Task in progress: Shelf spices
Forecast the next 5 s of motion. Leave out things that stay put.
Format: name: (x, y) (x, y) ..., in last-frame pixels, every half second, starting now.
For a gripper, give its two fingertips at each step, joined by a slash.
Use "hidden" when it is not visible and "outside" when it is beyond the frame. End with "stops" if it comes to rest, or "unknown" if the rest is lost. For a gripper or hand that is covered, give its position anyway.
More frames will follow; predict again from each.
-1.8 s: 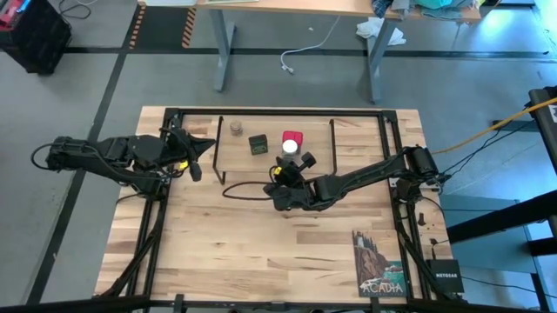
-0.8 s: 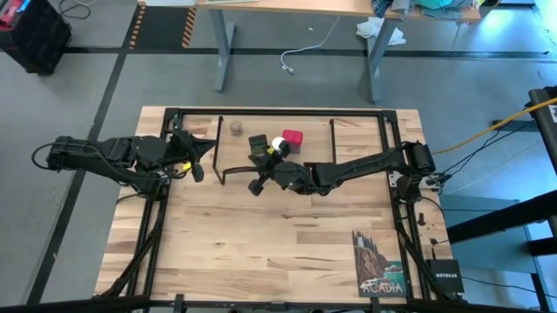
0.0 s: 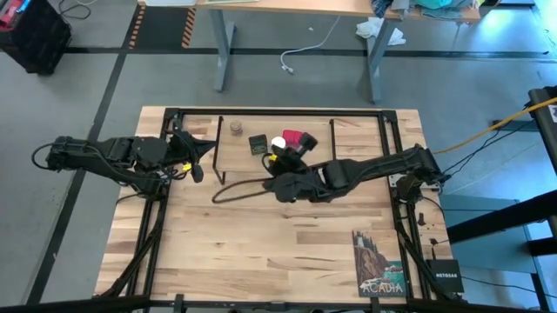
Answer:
red-lidded spice container: (292, 142) (292, 142) (292, 142) (292, 141) (291, 138) (290, 133) (288, 129) stops
robot's right gripper: (274, 144)/(274, 144) (301, 151)/(301, 151) (298, 153)/(298, 153) (298, 153)/(298, 153) (295, 144)/(295, 144) (292, 138)/(292, 138) (290, 135)/(290, 135) (286, 140)/(286, 140) (266, 156)/(266, 156) (258, 157)/(258, 157) (264, 153)/(264, 153)

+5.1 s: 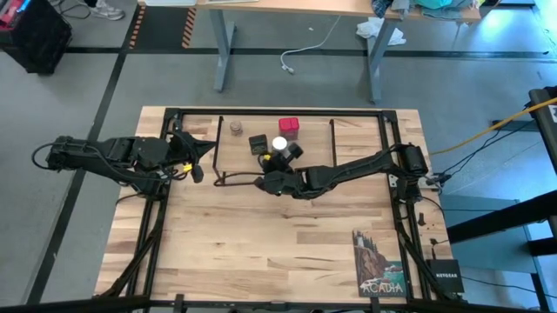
white-capped spice bottle: (279, 149) (287, 146) (294, 144) (299, 142) stops
robot's left gripper: (217, 143)/(217, 144) (217, 143)/(217, 144) (216, 144)/(217, 144) (217, 144)/(217, 144) (216, 144)/(217, 144) (216, 144)/(217, 144) (217, 144)/(217, 144) (217, 144)/(217, 144) (216, 144)/(217, 144) (226, 146)/(226, 146) (256, 153)/(256, 155)
robot's right gripper: (266, 151)/(266, 151) (274, 149)/(274, 149) (282, 148)/(282, 148) (290, 147)/(290, 147) (291, 146)/(291, 146) (264, 160)/(264, 160) (257, 156)/(257, 156) (257, 148)/(257, 148) (252, 145)/(252, 145) (227, 169)/(227, 169) (284, 191)/(284, 191)

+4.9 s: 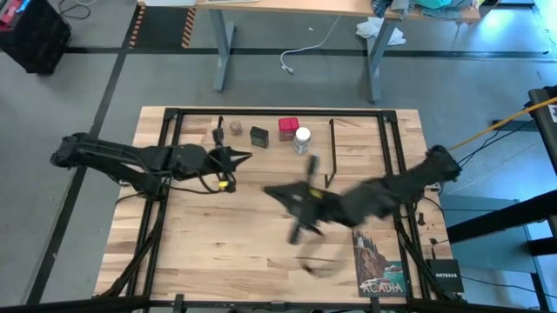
robot's left gripper: (251, 154)/(252, 154) (252, 126)/(256, 140) (257, 113)/(258, 129) (256, 122)/(255, 138) (259, 121)/(257, 137) (260, 132)/(261, 147) (259, 129)/(262, 143) (261, 133)/(264, 147) (267, 136)/(269, 151) (259, 134)/(260, 149) (258, 137)/(259, 152)
robot's right gripper: (263, 187)/(263, 187) (346, 208)/(346, 208) (357, 214)/(357, 214) (360, 218)/(360, 218) (360, 217)/(360, 217) (360, 217)/(360, 217) (359, 218)/(359, 218) stops

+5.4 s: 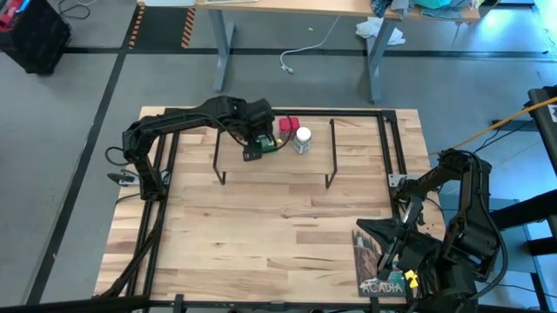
dark green spice tin: (266, 143) (266, 143) (267, 143) (269, 145) (266, 144) (263, 146) (262, 175) (246, 222) (218, 255) stops
robot's left gripper: (257, 130)/(259, 145) (257, 133)/(261, 147) (259, 132)/(264, 153) (258, 138)/(262, 158) (253, 143)/(256, 156) (250, 141)/(254, 155) (252, 175)/(259, 183) (238, 221)/(248, 230) (197, 258)/(208, 269) (194, 252)/(205, 262) (200, 250)/(212, 261)

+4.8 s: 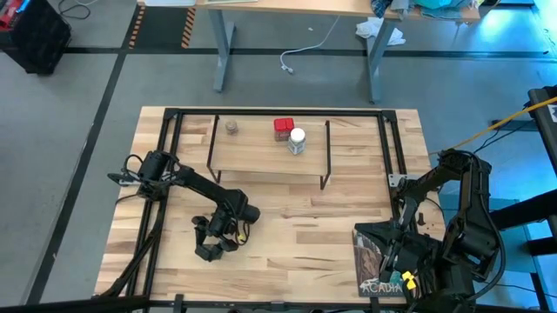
dark green spice tin: (211, 252) (218, 256) (223, 256) (227, 255) stops
robot's left gripper: (198, 250)/(209, 260) (202, 252)/(214, 262) (213, 248)/(224, 260) (222, 245)/(229, 258) (243, 225)/(245, 241) (247, 200)/(248, 218) (225, 229)/(225, 230) (222, 228)/(222, 228) (228, 237)/(228, 237) (224, 233)/(224, 233) (221, 241)/(221, 241)
robot's right gripper: (355, 226)/(355, 226) (355, 227)/(355, 227) (355, 227)/(355, 227) (353, 225)/(353, 225) (326, 222)/(329, 214) (287, 231)/(287, 225) (250, 256)/(250, 256) (241, 267)/(241, 266) (238, 263)/(238, 263) (226, 272)/(226, 272) (224, 264)/(224, 264)

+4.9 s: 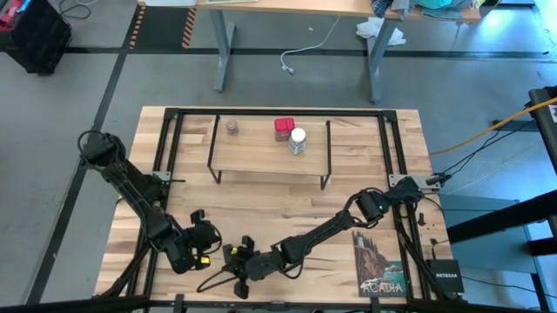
dark green spice tin: (229, 254) (230, 242) (231, 230) (231, 224) (231, 223) (231, 223) (231, 223) (231, 223) hidden hidden (249, 135)
robot's left gripper: (221, 240)/(221, 240) (221, 247)/(221, 247) (222, 249)/(222, 249) (224, 248)/(224, 249) (224, 229)/(224, 243) (224, 216)/(219, 234) (229, 208)/(225, 227) (232, 214)/(228, 229) (230, 213)/(228, 219) (239, 180)/(237, 188) (243, 129)/(242, 136)
robot's right gripper: (222, 267)/(222, 267) (228, 255)/(228, 255) (234, 238)/(234, 238) (238, 230)/(238, 230) (225, 261)/(225, 261) (250, 271)/(250, 271) (249, 271)/(249, 270) (253, 274)/(253, 274) (264, 273)/(264, 273) (288, 281)/(288, 281) (298, 276)/(298, 276)

